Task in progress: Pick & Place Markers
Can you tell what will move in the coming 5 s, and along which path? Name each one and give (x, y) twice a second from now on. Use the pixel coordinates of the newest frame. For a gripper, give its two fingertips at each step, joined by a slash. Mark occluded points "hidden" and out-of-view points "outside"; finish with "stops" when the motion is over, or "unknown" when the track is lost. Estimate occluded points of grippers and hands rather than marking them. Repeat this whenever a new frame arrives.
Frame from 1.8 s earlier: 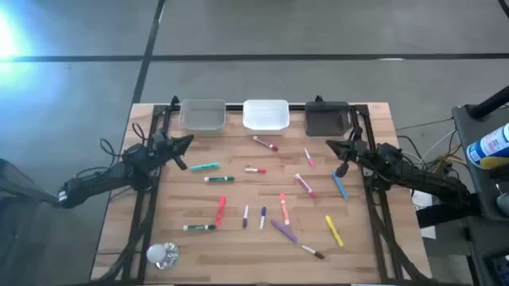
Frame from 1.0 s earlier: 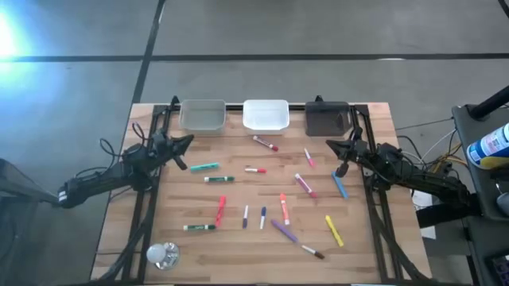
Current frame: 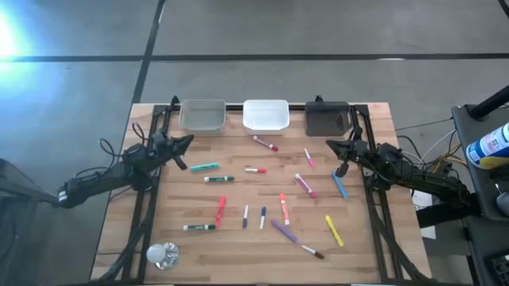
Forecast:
thin white marker with pink cap: (309, 157) (309, 157) (309, 157) hidden hidden (309, 157) (310, 157) hidden hidden hidden (324, 119)
robot's left gripper: (195, 138)/(195, 138) (195, 138)/(195, 138) (195, 138)/(195, 138) (195, 137)/(195, 138) (198, 142)/(198, 142) (200, 144)/(200, 144) (201, 143)/(201, 143) (201, 142)/(201, 142) (203, 143)/(203, 143) stops
robot's right gripper: (326, 142)/(326, 142) (327, 140)/(327, 140) (324, 141)/(324, 141) (310, 146)/(310, 146) (308, 152)/(311, 149) (305, 153)/(309, 151) (306, 155)/(307, 155) (303, 144)/(304, 144) (320, 114)/(321, 114) (317, 115)/(319, 114) (316, 110)/(318, 108)

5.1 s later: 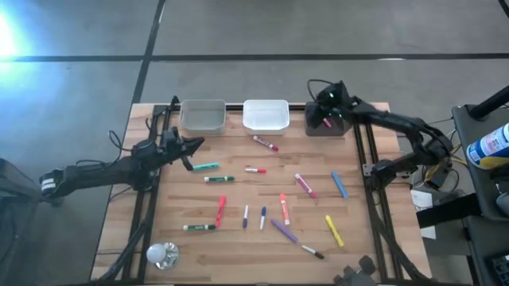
green dry-erase marker: (219, 179) (219, 179) (219, 179) (219, 179) (219, 179) (218, 172) (210, 141) (204, 119) stops
robot's left gripper: (207, 141)/(207, 141) (219, 150)/(219, 150) (228, 163)/(231, 168) (228, 175)/(230, 181) (231, 177)/(232, 183) (231, 171)/(231, 173) (224, 131)/(225, 133) (207, 101)/(209, 103) (209, 111)/(211, 113) (208, 109)/(212, 113) (206, 101)/(209, 104)

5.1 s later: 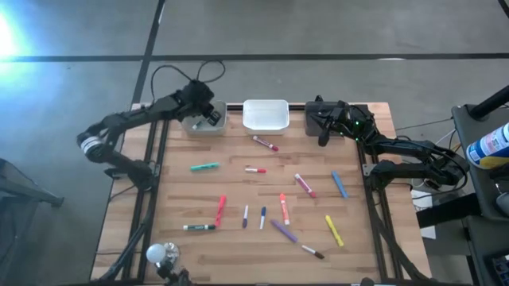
blue highlighter: (340, 184) (340, 184) (340, 184) (340, 184) (340, 184) (340, 184) (339, 184) (320, 167) (282, 114) (268, 118) (267, 120)
robot's left gripper: (210, 104)/(213, 107) (233, 127)/(233, 127) (233, 132)/(233, 132) (233, 134)/(233, 134) (234, 139)/(234, 139) stops
robot's right gripper: (310, 116)/(311, 116) (310, 115)/(310, 115) (298, 127)/(298, 127) (302, 151)/(302, 151) (327, 172)/(333, 169) (330, 176)/(335, 174) (331, 175)/(333, 174) (310, 154)/(312, 153) (269, 108)/(270, 106) (257, 115)/(258, 113) (256, 117)/(257, 113)

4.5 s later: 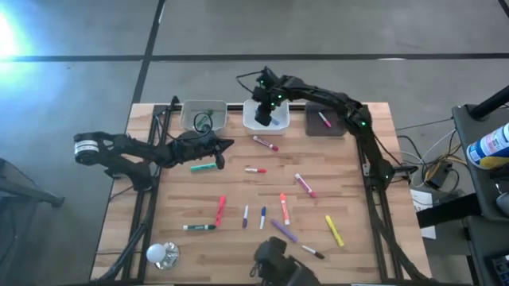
pink-red highlighter: (220, 211) (220, 211) (220, 211) (220, 211) (220, 211) (220, 211) (220, 211) (220, 211) (219, 210) (220, 194) (233, 160)
robot's left gripper: (234, 141)/(234, 141) (234, 142)/(234, 142) (233, 144)/(233, 144) (233, 146)/(233, 146) (229, 167)/(229, 167) (223, 191)/(225, 192) (222, 201)/(229, 203) (218, 201)/(225, 204) (220, 200)/(224, 201) (217, 190)/(219, 191) (232, 154)/(234, 155)
robot's right gripper: (257, 115)/(258, 113) (256, 117)/(257, 113) (264, 116)/(264, 116) (282, 119)/(282, 119) (303, 126)/(303, 125) (310, 130)/(310, 130) stops

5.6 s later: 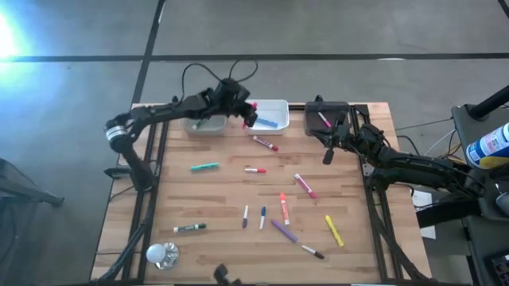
pink-red highlighter: (250, 116) (262, 110) stops
magenta dry-erase marker: (305, 186) (305, 186) (305, 186) (305, 186) (305, 186) (305, 186) (305, 186) (305, 186) (305, 186) (306, 185) (296, 177)
robot's left gripper: (254, 106)/(255, 108) (270, 99)/(271, 101) (270, 108)/(271, 110) (269, 106)/(271, 110) (269, 104)/(270, 106) (258, 122)/(258, 123) (237, 141)/(237, 141) (237, 143)/(237, 143) (236, 142)/(236, 142) (236, 142)/(236, 142) (237, 138)/(239, 141)
robot's right gripper: (311, 131)/(311, 131) (310, 130)/(310, 130) (310, 131)/(310, 130) (310, 130)/(310, 130) (310, 130)/(310, 129) (310, 129)/(310, 129) (307, 150)/(308, 148) (316, 184)/(320, 178) (311, 195)/(316, 189) (313, 195)/(316, 192) (303, 187)/(303, 185)

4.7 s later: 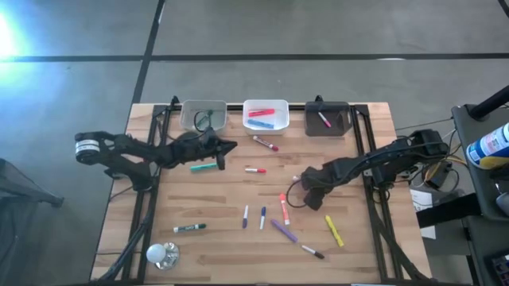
magenta dry-erase marker: (306, 185) (289, 172) (278, 160) (269, 152) (259, 149) (253, 149) (247, 143) (230, 134) (213, 125) (207, 122) (207, 123)
robot's left gripper: (237, 143)/(237, 144) (238, 137)/(240, 141) (241, 141)/(242, 145) (251, 140)/(251, 145) (254, 141)/(255, 146) (255, 141)/(255, 145) (250, 126)/(251, 128) (216, 103)/(219, 105) (211, 108)/(213, 110) (210, 114)/(214, 117) (215, 111)/(217, 113)
robot's right gripper: (313, 194)/(314, 192) (294, 180)/(295, 178) (283, 166)/(283, 164) (272, 157)/(272, 155) (261, 157)/(260, 154) (257, 157)/(257, 154) (260, 160)/(260, 152) (266, 161)/(266, 157) (266, 160)/(266, 159) (267, 161)/(267, 159) (266, 156)/(266, 155)

